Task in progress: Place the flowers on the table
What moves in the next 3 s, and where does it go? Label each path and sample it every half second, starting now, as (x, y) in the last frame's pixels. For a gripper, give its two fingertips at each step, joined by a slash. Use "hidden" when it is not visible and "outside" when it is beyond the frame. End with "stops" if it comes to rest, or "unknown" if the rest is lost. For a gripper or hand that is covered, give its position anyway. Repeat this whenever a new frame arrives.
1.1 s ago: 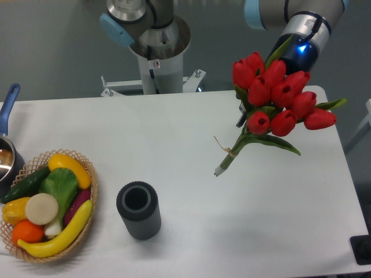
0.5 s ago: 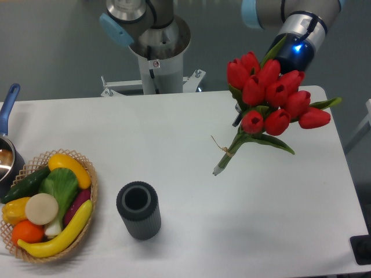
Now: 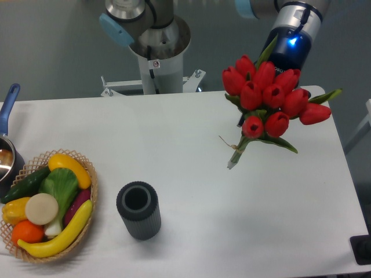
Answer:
red tulip bouquet: (269, 108) (264, 120) (236, 150) (220, 170) (204, 198) stops
gripper: (259, 133)/(238, 123) (264, 142)/(242, 137) (249, 156)/(230, 152) (240, 164)/(225, 157) (235, 173)/(222, 165) (243, 181)/(216, 163) (256, 182)/(226, 166)

